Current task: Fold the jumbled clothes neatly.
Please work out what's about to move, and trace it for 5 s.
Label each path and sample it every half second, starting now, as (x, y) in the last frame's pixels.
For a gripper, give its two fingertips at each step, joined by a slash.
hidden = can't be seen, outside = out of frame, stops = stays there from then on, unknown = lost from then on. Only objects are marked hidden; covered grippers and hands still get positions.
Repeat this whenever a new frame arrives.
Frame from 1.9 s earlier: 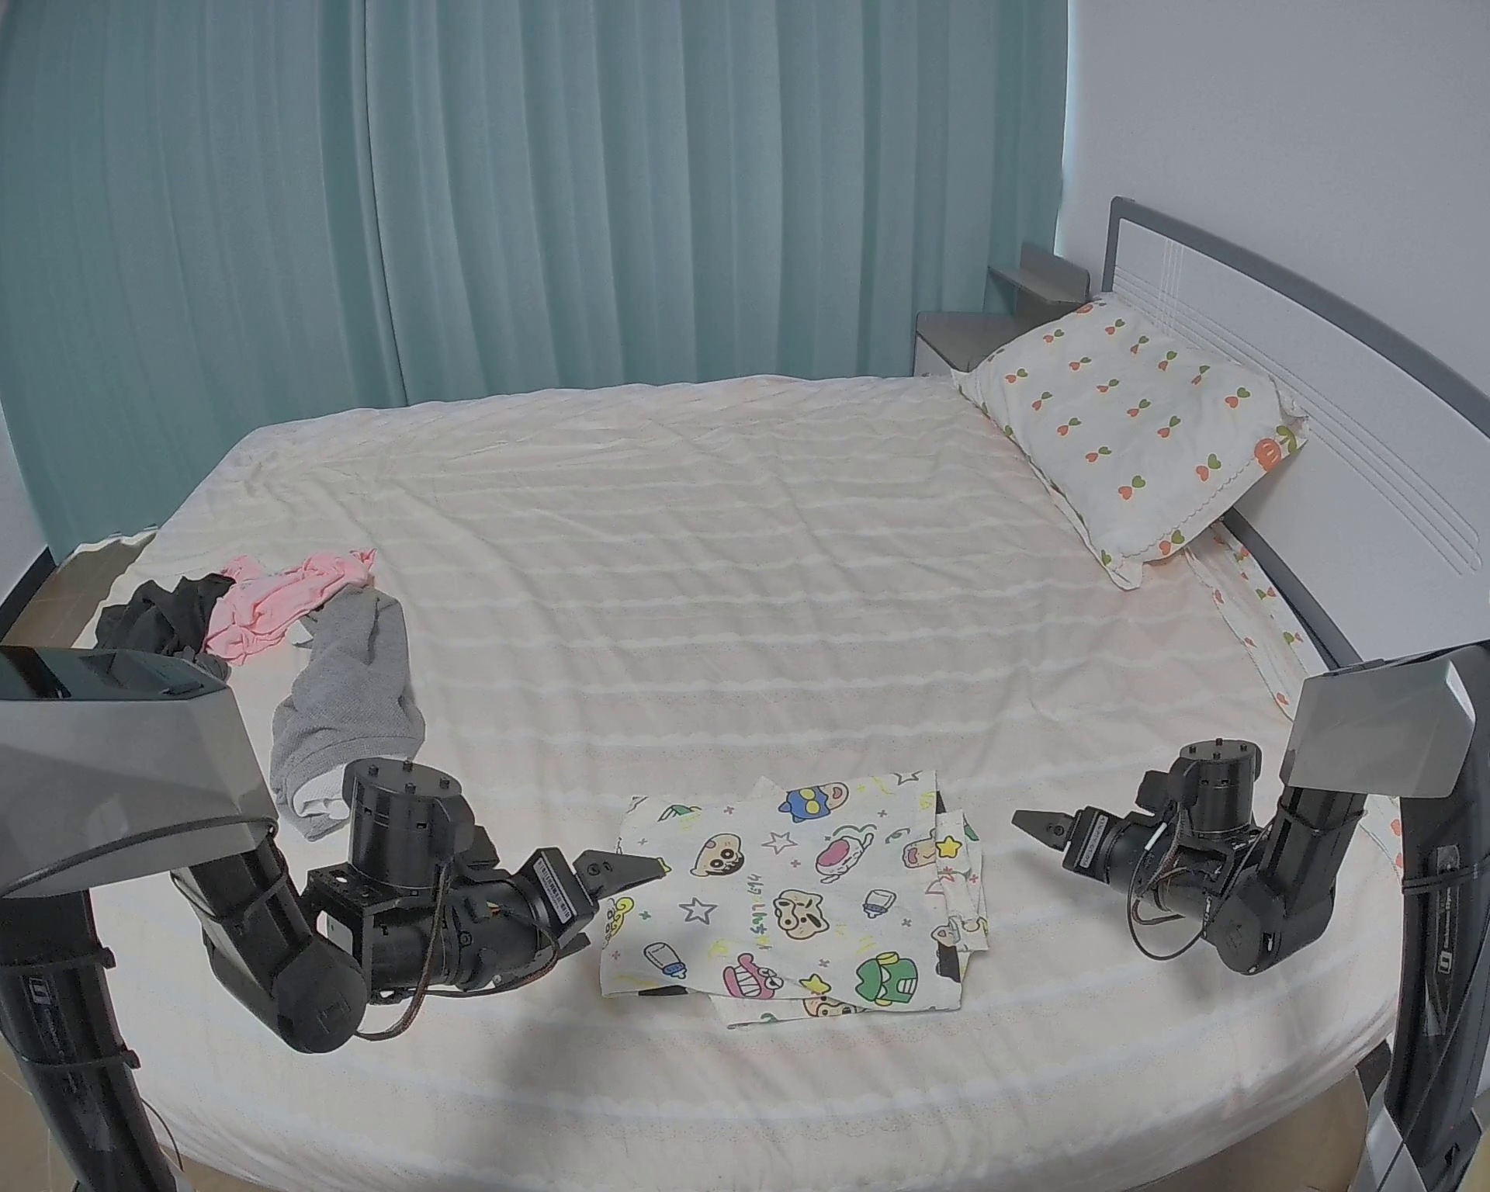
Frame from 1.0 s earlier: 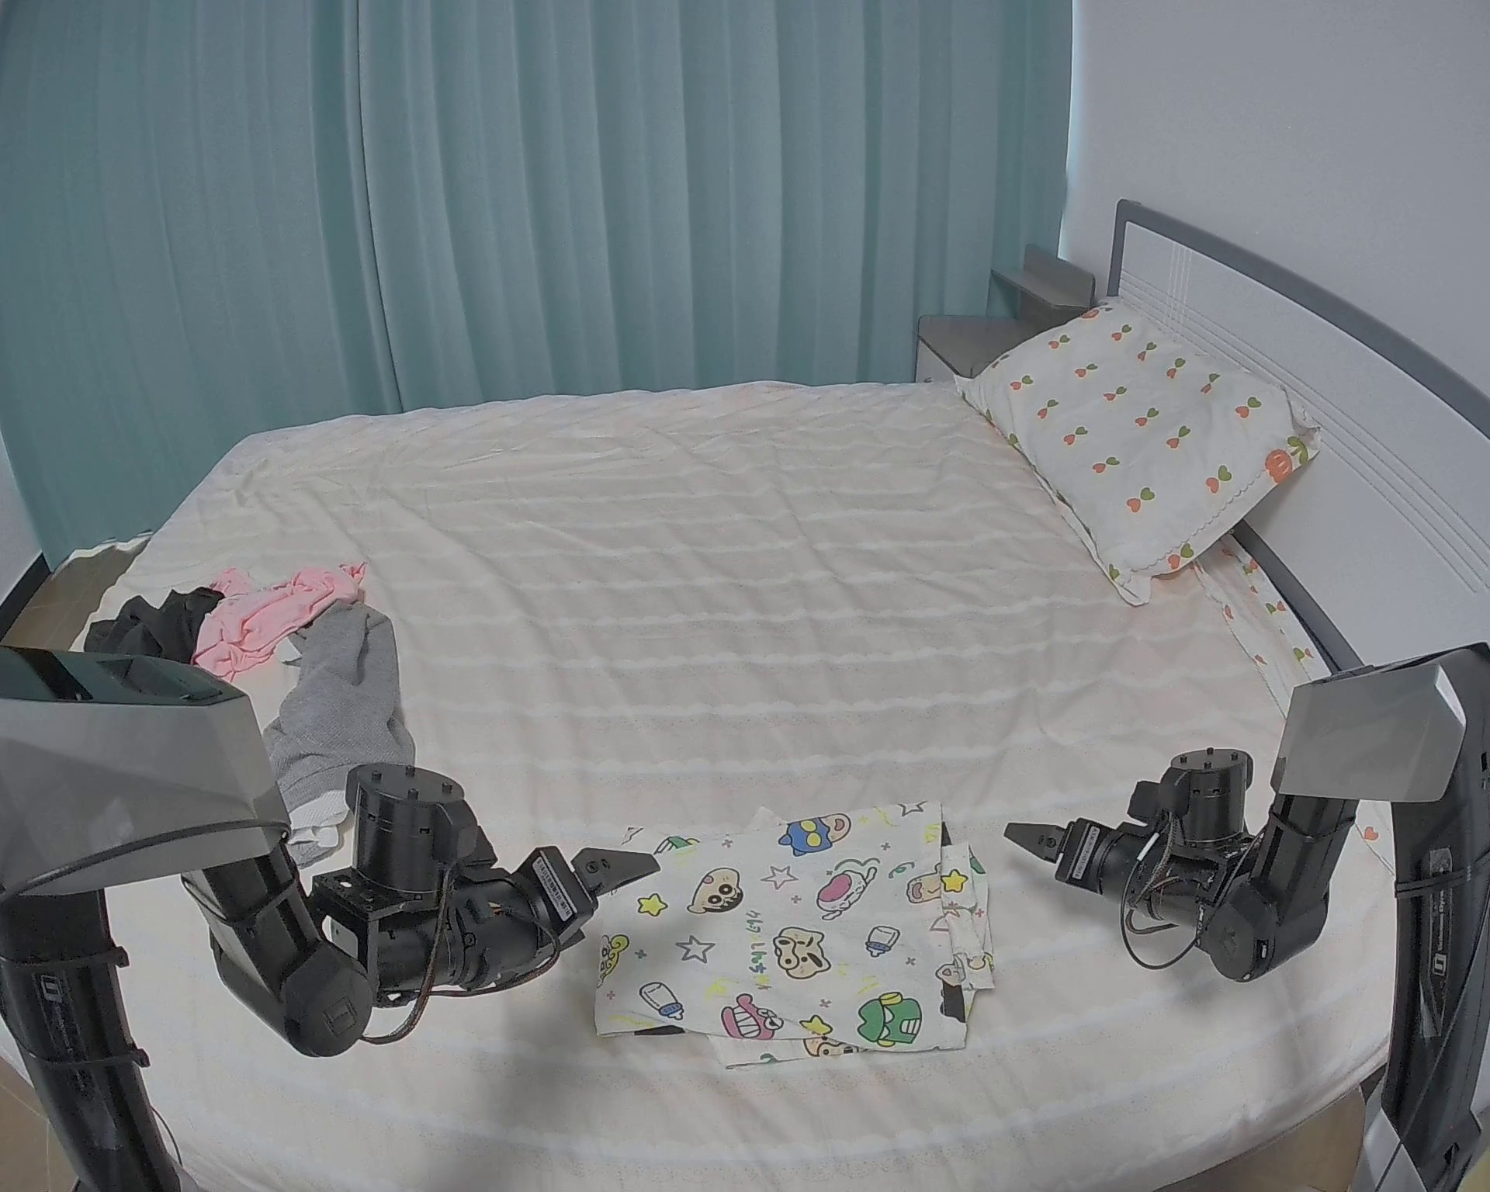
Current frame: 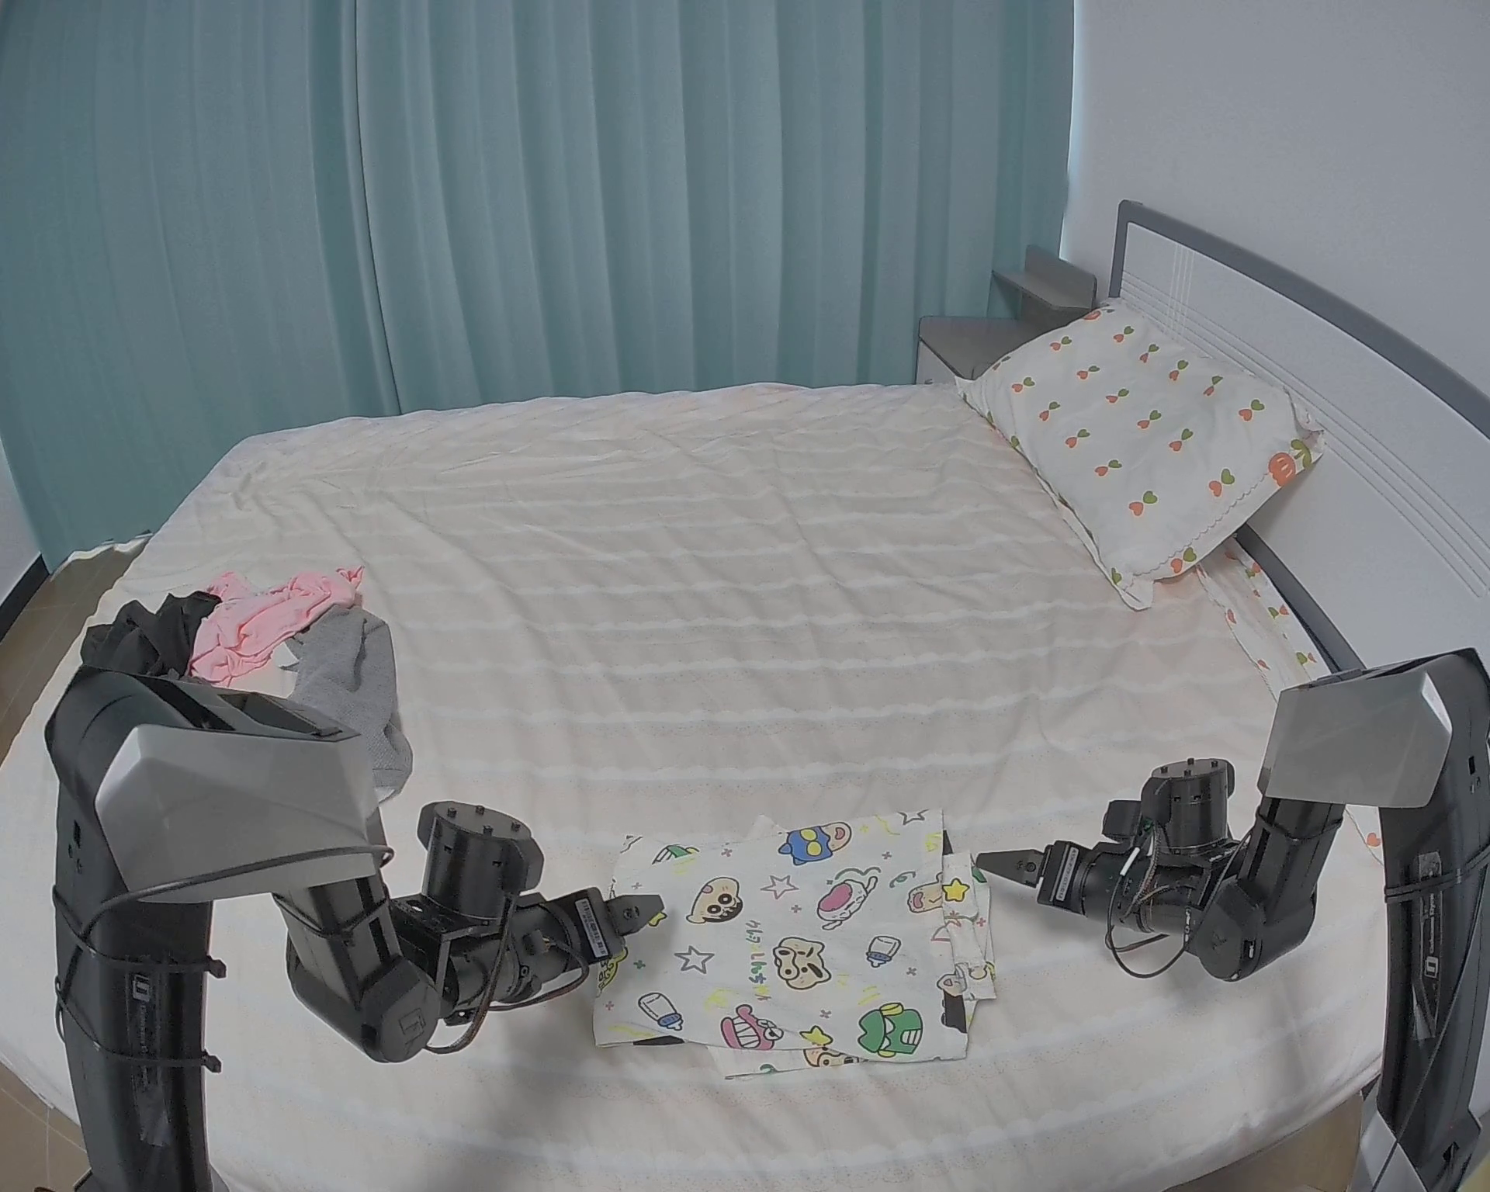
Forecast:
robot's left gripper: (561, 932)/(655, 906) (589, 930)/(686, 908) (597, 932)/(694, 911) (602, 933)/(699, 912) (619, 929)/(680, 916) (646, 924)/(654, 922) (647, 923)/(655, 921) (659, 927)/(667, 925) (658, 914)/(666, 912) (651, 899)/(659, 897) (645, 905)/(653, 903)
robot's right gripper: (980, 857)/(1045, 880) (973, 858)/(1038, 880) (967, 863)/(1033, 884) (946, 892)/(1015, 907) (943, 899)/(1012, 913) (916, 914)/(987, 925) (891, 909)/(963, 917) (920, 926)/(925, 926) stops

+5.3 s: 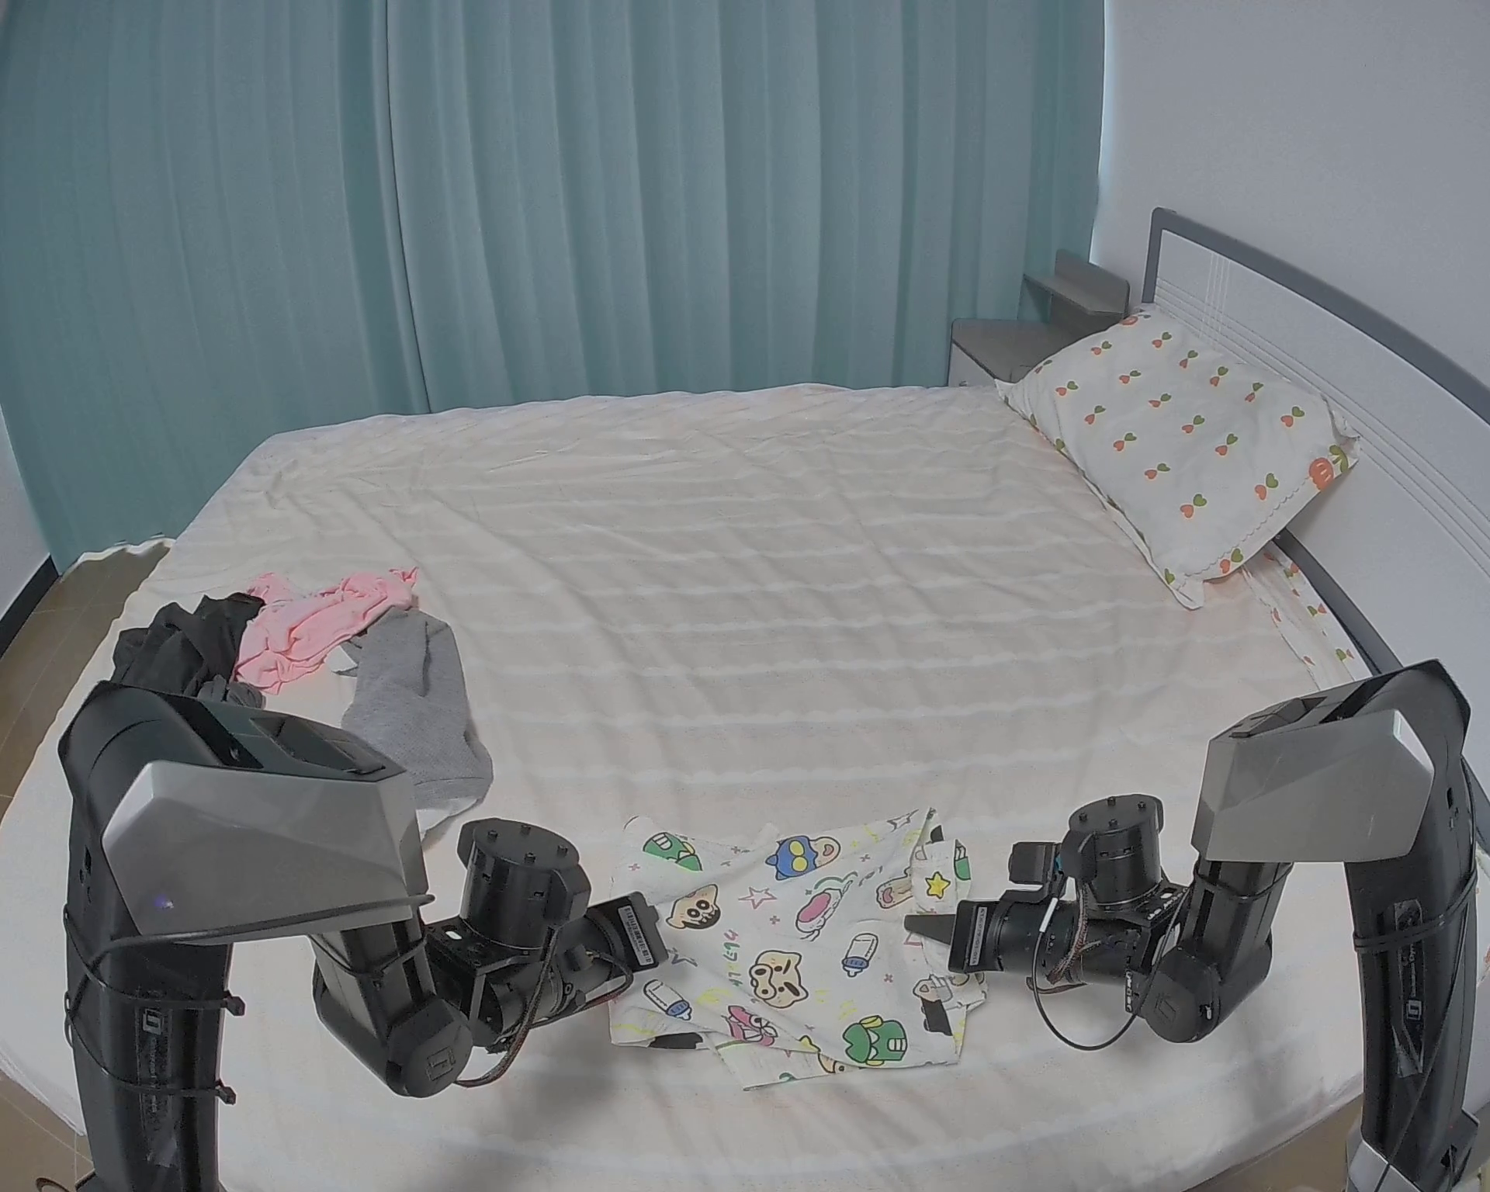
robot's left gripper: (639, 915)/(647, 913) (632, 919)/(640, 916) (633, 922)/(641, 920) (634, 925)/(642, 922) (628, 915)/(636, 913) (628, 917)/(636, 915) (629, 921)/(637, 918) (629, 929)/(640, 925) (579, 941)/(676, 913) (564, 937)/(655, 899) (559, 917)/(645, 870)
robot's right gripper: (909, 919)/(915, 919) (906, 920)/(911, 920) (906, 921)/(911, 921) (906, 921)/(911, 920) (906, 920)/(911, 920) (904, 921)/(909, 921) (904, 923)/(910, 923) (906, 927)/(911, 927) (887, 930)/(957, 931) (929, 893)/(1002, 904) (931, 846)/(1007, 859)

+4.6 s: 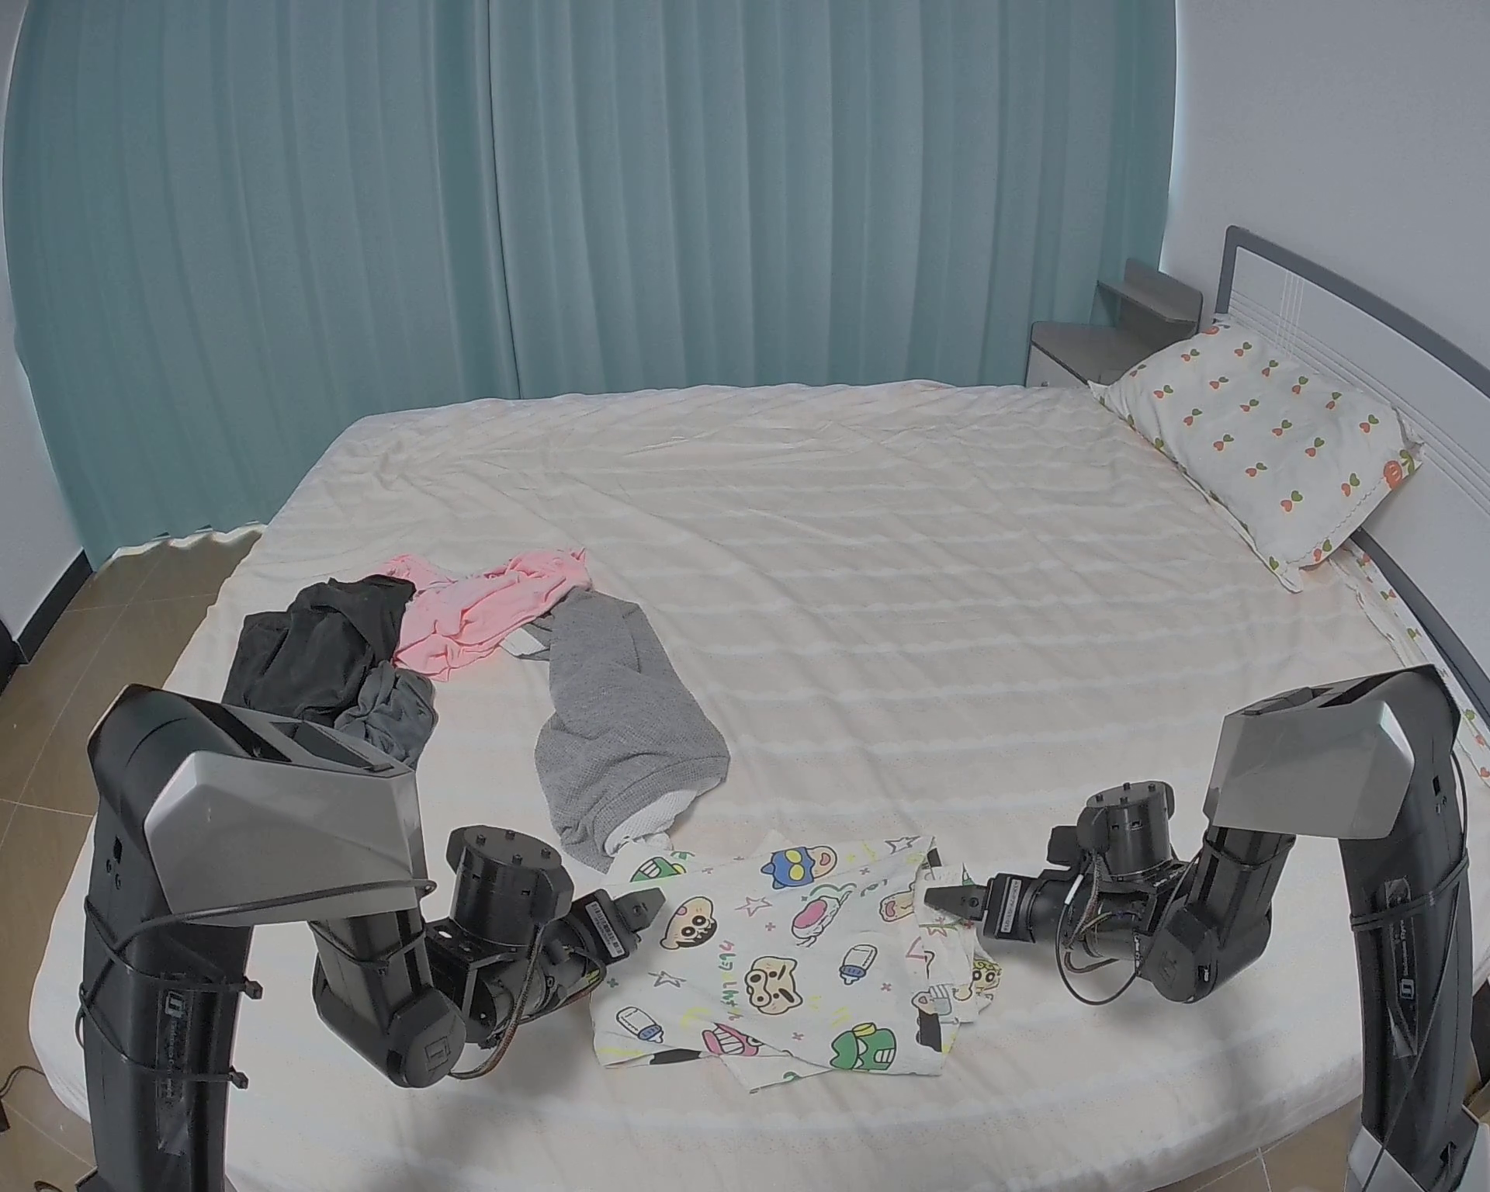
robot's left gripper: (562, 933)/(651, 892) (559, 914)/(643, 866) (560, 911)/(644, 862) (562, 912)/(647, 863) (562, 912)/(647, 864) (561, 912)/(646, 863) (562, 912)/(647, 864) (562, 912)/(648, 864) (562, 912)/(647, 864) (561, 912)/(646, 864) (555, 862)/(640, 812)
robot's right gripper: (937, 886)/(1012, 899) (905, 849)/(984, 859) (850, 841)/(934, 845) (836, 850)/(914, 861) (841, 868)/(919, 879) (852, 890)/(932, 898) (832, 933)/(909, 938) (854, 904)/(932, 910) (894, 917)/(898, 917) (926, 934)/(929, 934) (974, 884)/(978, 884)

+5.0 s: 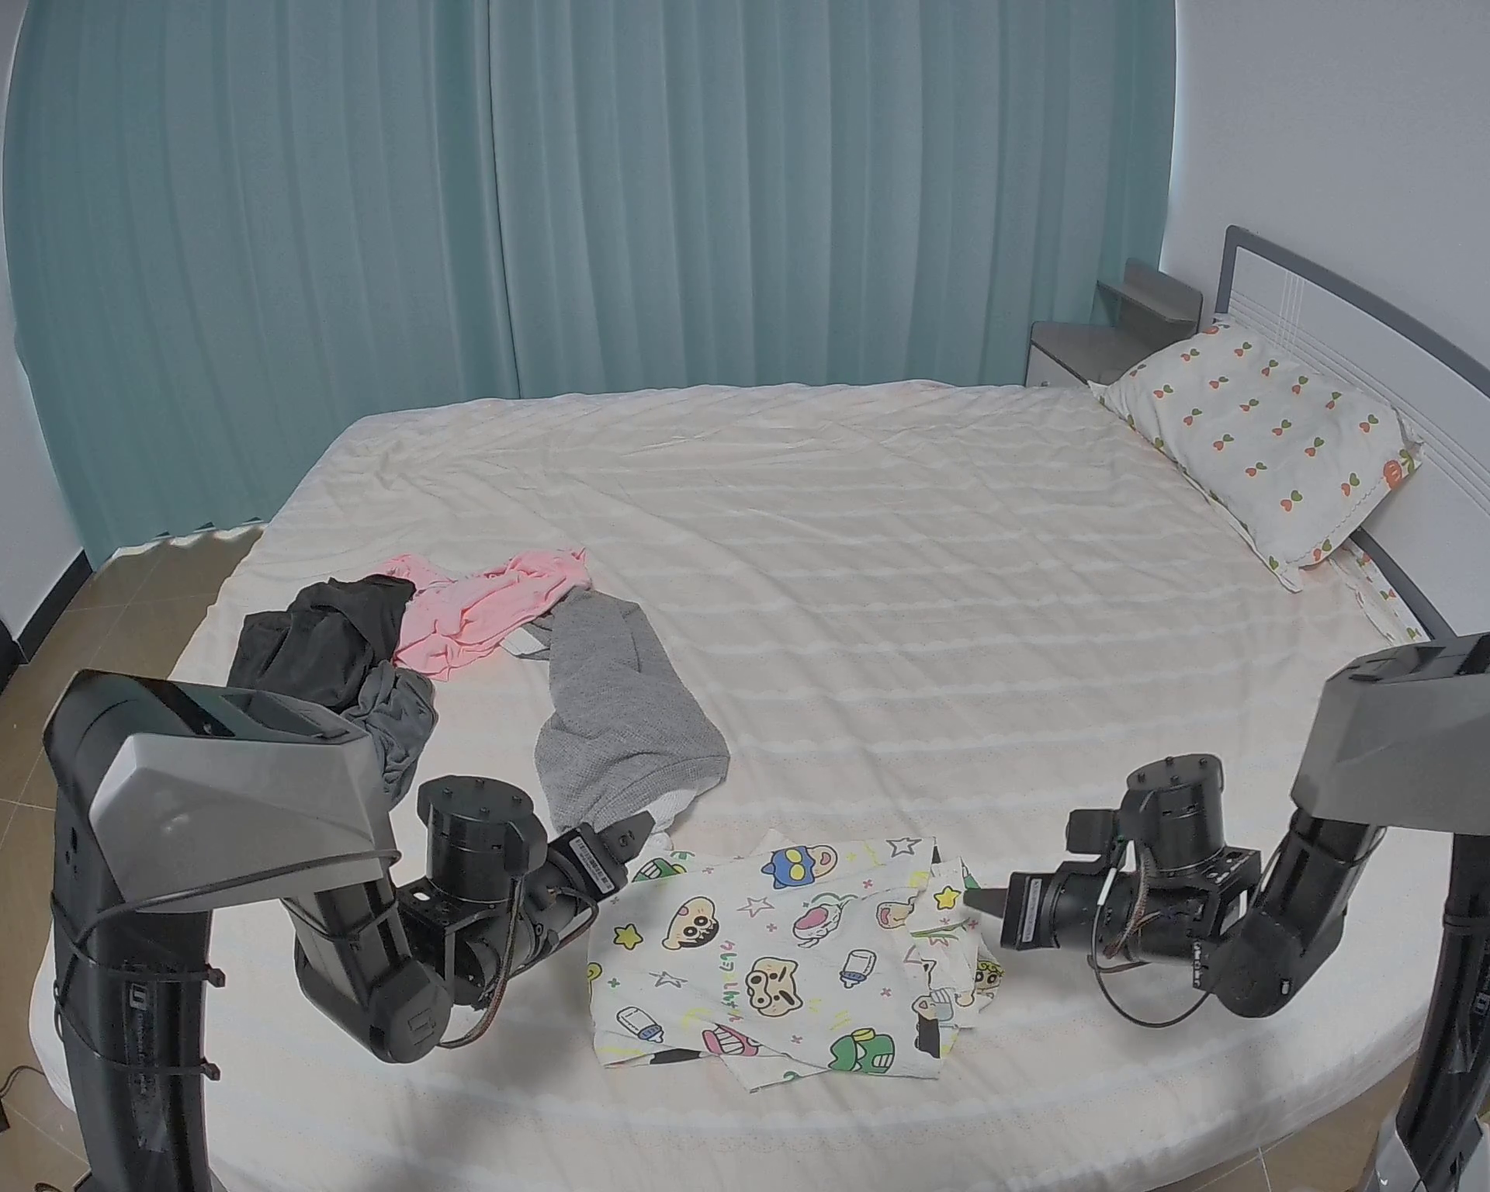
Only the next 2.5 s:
robot's left gripper: (555, 862)/(640, 812) (441, 747)/(557, 709) (165, 729)/(279, 696) outside/(65, 876) (81, 989)/(186, 1057) (67, 992)/(174, 1048)
robot's right gripper: (974, 884)/(978, 884) (1147, 779)/(1150, 779) (1325, 859)/(1328, 858) (1414, 961)/(1417, 958) (1413, 1000)/(1417, 997) (1432, 983)/(1436, 980)

